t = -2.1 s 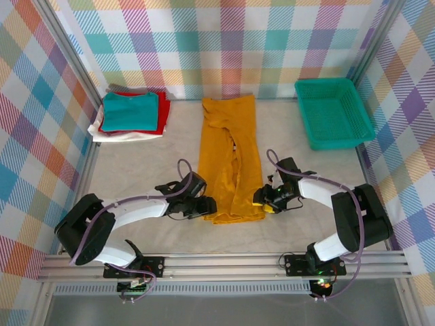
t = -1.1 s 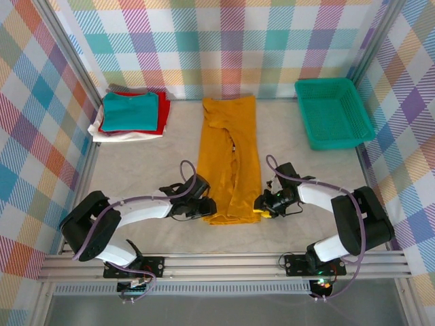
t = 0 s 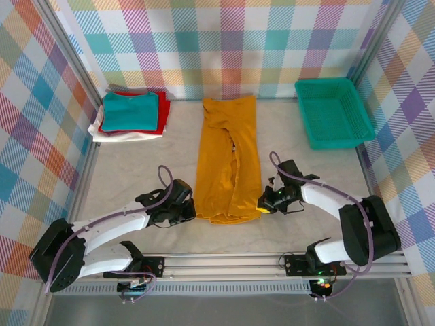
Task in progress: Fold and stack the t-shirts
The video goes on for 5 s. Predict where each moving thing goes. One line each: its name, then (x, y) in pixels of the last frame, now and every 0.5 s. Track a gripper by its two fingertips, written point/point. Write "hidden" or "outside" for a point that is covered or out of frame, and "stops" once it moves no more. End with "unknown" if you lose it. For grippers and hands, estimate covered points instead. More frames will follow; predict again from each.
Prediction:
mustard yellow t-shirt: (229, 163) (228, 167) (229, 151) (229, 142) (229, 138) (229, 138) (228, 139) (223, 156) stops
robot's left gripper: (194, 209)/(195, 209) (194, 215)/(194, 215) (192, 176)/(192, 176) (201, 140)/(202, 140) (197, 117)/(207, 116) (210, 143)/(216, 143) (210, 162)/(214, 161) (197, 179)/(205, 177) (184, 189)/(194, 185) (191, 189)/(200, 186) (198, 184)/(199, 184)
robot's right gripper: (259, 207)/(260, 207) (262, 213)/(262, 213) (258, 174)/(258, 174) (257, 146)/(258, 146) (254, 121)/(261, 125) (251, 154)/(251, 154) (246, 170)/(247, 171) (250, 181)/(254, 182) (255, 180)/(259, 182) (255, 181)/(259, 183) (257, 186)/(263, 189)

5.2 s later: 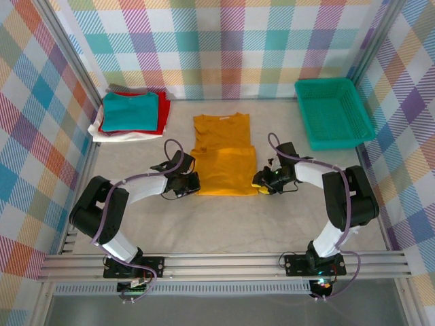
mustard yellow t-shirt: (223, 156) (223, 156) (223, 156) (224, 166) (225, 180) (224, 168) (221, 158) stops
robot's left gripper: (198, 184)/(198, 184) (198, 184)/(198, 184) (197, 184)/(198, 184) (192, 185)/(192, 185) (194, 207)/(195, 207) (188, 169)/(188, 169) (187, 140)/(187, 140) (183, 121)/(193, 119) (201, 155)/(208, 154) (176, 138)/(188, 133) (188, 158)/(202, 154)
robot's right gripper: (255, 184)/(261, 188) (254, 185)/(260, 189) (253, 189)/(255, 190) (256, 187)/(257, 187) (264, 209)/(264, 209) (264, 167)/(264, 167) (255, 138)/(255, 138) (253, 120)/(257, 122) (243, 161)/(243, 161) (244, 148)/(251, 151) (246, 149)/(253, 153)

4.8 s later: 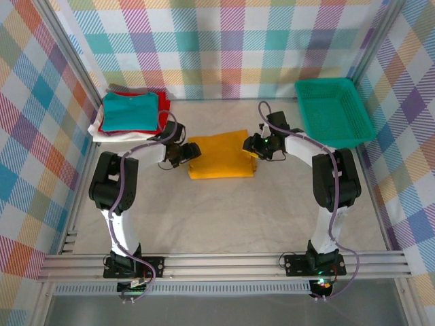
mustard yellow t-shirt: (222, 156) (222, 156) (232, 153) (209, 145) (186, 132) (159, 100) (138, 95) (130, 101) (129, 109) stops
robot's left gripper: (185, 156)/(199, 151) (192, 157)/(204, 154) (213, 149)/(214, 149) (187, 138)/(188, 138) (169, 116)/(169, 117) (149, 84)/(149, 85) (116, 80)/(117, 80) (101, 95)/(116, 95) (86, 85)/(115, 81) (137, 159)/(161, 157) (134, 160)/(157, 158)
robot's right gripper: (246, 148)/(253, 151) (247, 151)/(254, 154) (252, 155)/(259, 159) (257, 150)/(265, 155) (231, 142)/(241, 145) (223, 141)/(234, 143) (220, 143)/(232, 145) (212, 139)/(225, 139) (227, 134)/(247, 129) (266, 144)/(292, 139) (292, 151)/(316, 153)

